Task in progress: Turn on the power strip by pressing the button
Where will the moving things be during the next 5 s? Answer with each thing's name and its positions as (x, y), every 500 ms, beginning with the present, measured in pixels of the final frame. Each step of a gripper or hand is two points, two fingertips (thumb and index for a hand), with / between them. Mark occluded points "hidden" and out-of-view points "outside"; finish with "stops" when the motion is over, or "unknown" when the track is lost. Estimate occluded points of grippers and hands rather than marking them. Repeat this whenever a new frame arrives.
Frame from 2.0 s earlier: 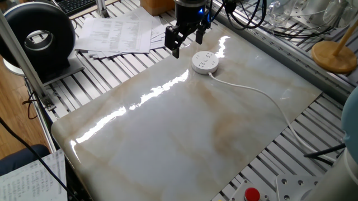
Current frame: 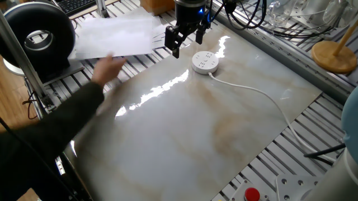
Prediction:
round white power strip: (205, 63) (205, 63) (205, 63) (205, 63) (205, 63) (205, 63) (205, 63) (205, 63) (205, 63) (205, 63) (200, 69)
printed paper sheet: (112, 38) (104, 36) stops
hand on the left: (111, 54)/(125, 59) (27, 146)/(30, 152) (88, 123)/(91, 117) (88, 124)/(91, 118) (88, 124)/(91, 118) (88, 124)/(91, 118) (88, 124)/(91, 118) (89, 126)/(92, 118) (116, 151)/(116, 162) (133, 143)/(138, 141) outside
hand on the right: outside outside outside outside outside outside outside outside (126, 173)/(135, 173) (187, 108)/(197, 105) (200, 80)/(208, 80)
gripper: (176, 56)/(197, 44) (176, 56)/(197, 44) (176, 56)/(197, 44) (187, 52)/(187, 52) (191, 43)/(191, 43) (195, 40)/(195, 39) (195, 34)/(195, 34) (197, 41)/(197, 41) (207, 40)/(207, 39) (207, 38)/(207, 38) (204, 44)/(204, 43)

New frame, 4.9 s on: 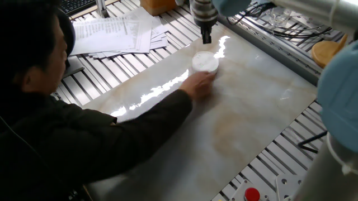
round white power strip: (205, 63) (179, 93) (179, 93) (179, 93) (186, 98) (178, 100) (182, 96) (186, 92) (187, 89) stops
hand on the right: (205, 73)/(214, 73) (181, 109)/(186, 107) (178, 113)/(184, 111) (181, 109)/(186, 107) (185, 112)/(191, 109) (181, 112)/(187, 109) (187, 107)/(194, 103) (193, 103)/(199, 99) (193, 101)/(200, 97) stops
gripper: (205, 41)/(205, 41) (203, 48)/(203, 48) (189, 67)/(189, 67) (175, 83)/(175, 83) (170, 82)/(170, 81) (177, 84)/(177, 84) (177, 92)/(177, 92) (177, 84)/(177, 84) (184, 74)/(184, 74) (186, 76)/(186, 76) (187, 80)/(187, 80)

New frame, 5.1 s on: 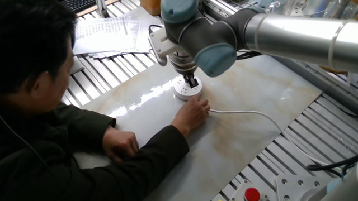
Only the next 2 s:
gripper: (188, 81)/(187, 81) (189, 83)/(189, 83) (188, 86)/(188, 85) (188, 72)/(187, 72) (193, 55)/(193, 55)

